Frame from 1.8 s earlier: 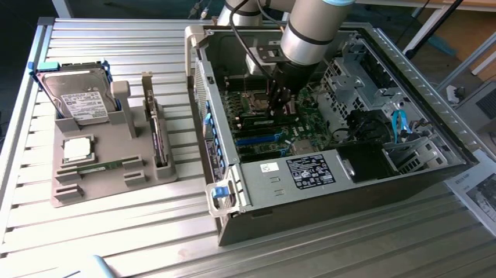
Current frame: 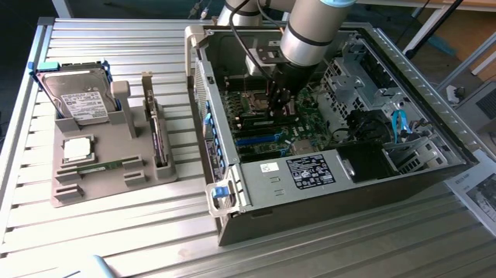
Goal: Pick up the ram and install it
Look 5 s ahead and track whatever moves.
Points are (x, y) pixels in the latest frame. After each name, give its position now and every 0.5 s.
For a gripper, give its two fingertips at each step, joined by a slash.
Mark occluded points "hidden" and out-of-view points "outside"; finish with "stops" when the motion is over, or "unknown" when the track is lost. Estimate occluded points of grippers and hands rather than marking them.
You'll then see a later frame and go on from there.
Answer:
black robot gripper: (268, 118)/(271, 119) (268, 118)/(271, 119) (268, 118)/(271, 119) (268, 118)/(271, 119) (268, 116)/(272, 117) (268, 114)/(271, 115) (265, 115)/(269, 116) (261, 115)/(265, 116) (257, 115)/(260, 116) (252, 116)/(255, 116) (248, 116)/(251, 117)

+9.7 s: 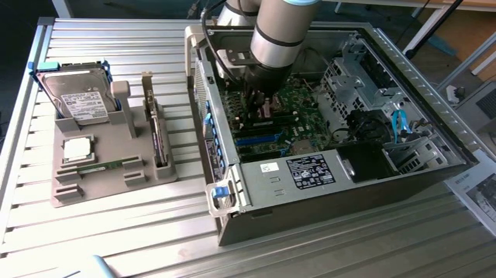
black robot gripper: (246, 120)/(249, 121) (247, 117)/(250, 118) (248, 114)/(251, 115) (249, 111)/(252, 111) (251, 108)/(254, 109) (253, 108)/(256, 109) (257, 108)/(260, 109) (264, 107)/(267, 108) (272, 106)/(275, 107) (280, 105)/(283, 106) (286, 104)/(289, 105)

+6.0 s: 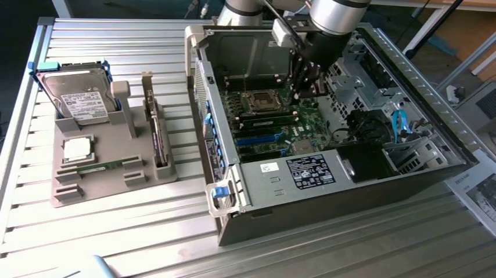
black robot gripper: (293, 101)/(296, 102) (297, 93)/(300, 94) (299, 89)/(302, 90) (300, 86)/(303, 87) stops

